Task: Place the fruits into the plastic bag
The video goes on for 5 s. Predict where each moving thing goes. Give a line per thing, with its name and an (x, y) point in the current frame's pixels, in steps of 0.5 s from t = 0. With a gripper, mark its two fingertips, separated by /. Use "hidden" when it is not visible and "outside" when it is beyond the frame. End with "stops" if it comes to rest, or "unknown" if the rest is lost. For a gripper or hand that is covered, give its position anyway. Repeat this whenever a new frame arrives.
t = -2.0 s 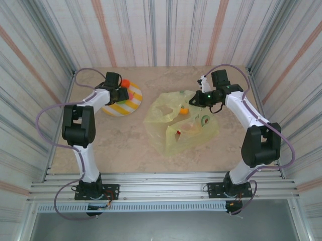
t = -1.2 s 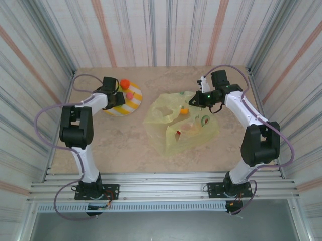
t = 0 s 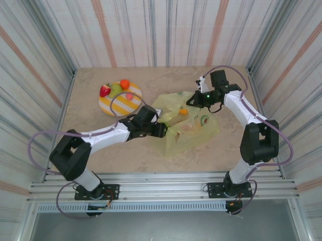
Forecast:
green bumpy fruit: (163, 128) (173, 123) (181, 118) hidden hidden hidden hidden hidden hidden hidden (176, 129)
red strawberry-like fruit: (182, 129) hidden hidden hidden hidden (185, 120) stops
robot's left gripper: (158, 129)/(167, 130) (176, 127)/(185, 129) (176, 117)/(185, 118) (177, 112)/(188, 113) (172, 113)/(187, 115) (167, 114)/(181, 117) (144, 119)/(158, 122) (148, 135)/(153, 134) (165, 122)/(165, 122) (161, 122)/(163, 122) (136, 114)/(147, 114)
robot's right gripper: (186, 104)/(187, 104) (183, 103)/(183, 103) (182, 104)/(182, 104) (183, 104)/(183, 104) (187, 103)/(187, 103) (188, 103)/(188, 103) (188, 103)/(188, 103) (188, 104)/(188, 104) (199, 100)/(199, 100) (197, 100)/(197, 100) (191, 100)/(191, 100)

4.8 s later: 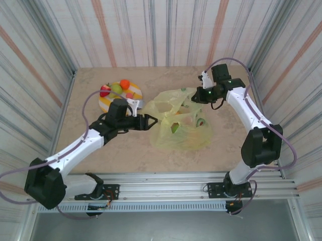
small pink peach: (129, 96) (129, 96) hidden hidden (129, 96) (129, 96) hidden hidden (162, 109) (175, 112) hidden
robot's left gripper: (147, 120)/(157, 121) (119, 107)/(132, 104) (121, 98)/(135, 97) (124, 94)/(136, 95) (126, 95)/(135, 96) (126, 96)/(133, 96) (125, 98)/(132, 99) (125, 96)/(131, 96) (165, 111)/(171, 114) (175, 113)/(180, 115) (176, 123)/(181, 126)
robot's right gripper: (192, 100)/(192, 100) (189, 100)/(189, 100) (188, 99)/(188, 99) (188, 100)/(188, 100) (188, 100)/(188, 100) (188, 100)/(188, 100) (188, 100)/(188, 100) (187, 100)/(187, 100) (184, 99)/(184, 99) stops

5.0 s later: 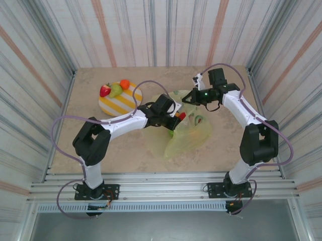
robot's left gripper: (176, 123)/(182, 126) (172, 124)/(180, 127) (171, 122)/(181, 126) (162, 116)/(173, 120) (163, 112)/(173, 118) (152, 105)/(162, 111) (122, 105)/(135, 105) (102, 103)/(114, 98) (94, 91)/(107, 88) (97, 93)/(110, 90) (98, 92)/(111, 89)

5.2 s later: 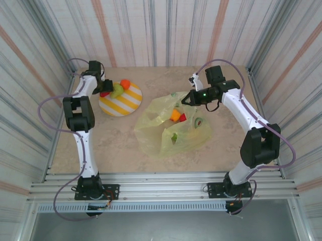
red apple: (105, 91) (105, 91) (104, 89) (120, 93) (149, 110) (157, 116) (165, 122) (169, 127) (169, 127) (171, 125) (171, 125)
robot's left gripper: (99, 91)/(111, 90) (101, 92)/(111, 90) (99, 89)/(108, 87) (115, 86)/(126, 85) (152, 122)/(161, 126) (152, 132)/(161, 135) (164, 126)/(174, 128) (167, 125)/(178, 128) (160, 121)/(173, 125) (156, 119)/(168, 125) (129, 105)/(143, 107)

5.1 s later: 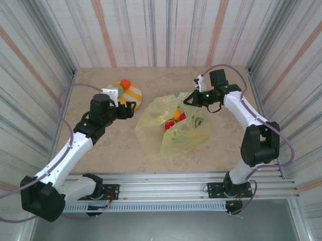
green pear: (117, 91) (117, 91) hidden hidden (117, 92) (116, 92) (115, 93) (128, 98) (154, 116) (166, 122) (169, 118)
robot's left gripper: (121, 103)/(135, 104) (102, 98)/(120, 96) (105, 91)/(121, 93) (108, 90)/(123, 94) (112, 89)/(124, 94) (114, 89)/(123, 93) (110, 92)/(120, 95) (121, 92)/(132, 93) (158, 121)/(166, 126) (159, 126)/(168, 130) (165, 112)/(175, 115)

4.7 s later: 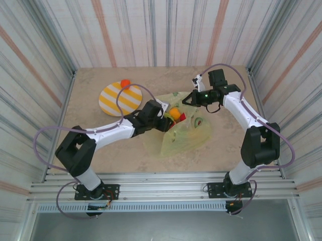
robot's left gripper: (163, 119)/(172, 122) (165, 112)/(175, 115) (163, 110)/(176, 114) (162, 113)/(174, 118) (150, 107)/(162, 114) (114, 98)/(129, 97) (114, 96)/(129, 93) (117, 87)/(131, 85) (118, 85)/(131, 83) (120, 85)/(130, 83) (121, 86)/(129, 84)

